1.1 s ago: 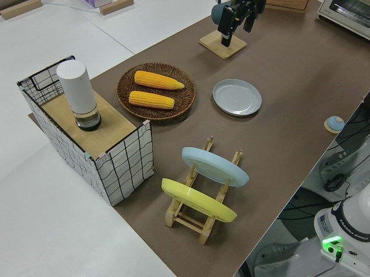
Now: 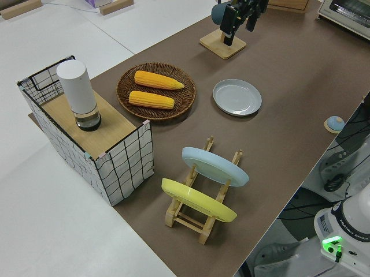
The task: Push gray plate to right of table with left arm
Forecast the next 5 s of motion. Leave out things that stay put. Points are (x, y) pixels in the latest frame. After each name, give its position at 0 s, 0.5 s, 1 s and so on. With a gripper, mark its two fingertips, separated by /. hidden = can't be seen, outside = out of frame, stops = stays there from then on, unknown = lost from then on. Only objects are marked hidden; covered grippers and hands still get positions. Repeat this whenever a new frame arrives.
black robot gripper: (228, 44)/(249, 31) (230, 47)/(251, 33) (233, 50)/(253, 36) (235, 55)/(254, 41) (234, 63)/(252, 49) (232, 78)/(249, 63) (229, 91)/(246, 76) (226, 104)/(243, 88) (224, 113)/(240, 98) (226, 113)/(237, 102) (229, 113)/(234, 107)

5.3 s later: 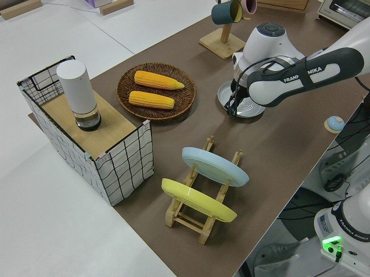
gray plate: (242, 99) (254, 92) (266, 85) (279, 76) (294, 66) (302, 60) stops
black robot gripper: (230, 113)/(232, 110) (243, 106)/(245, 103) (256, 99)/(258, 96) (271, 89)/(273, 87) (286, 78)/(289, 76) (296, 72)/(301, 67) (297, 72)/(308, 61) (293, 71)/(307, 57) (286, 69)/(299, 55) (274, 62)/(290, 48) (262, 54)/(280, 41)

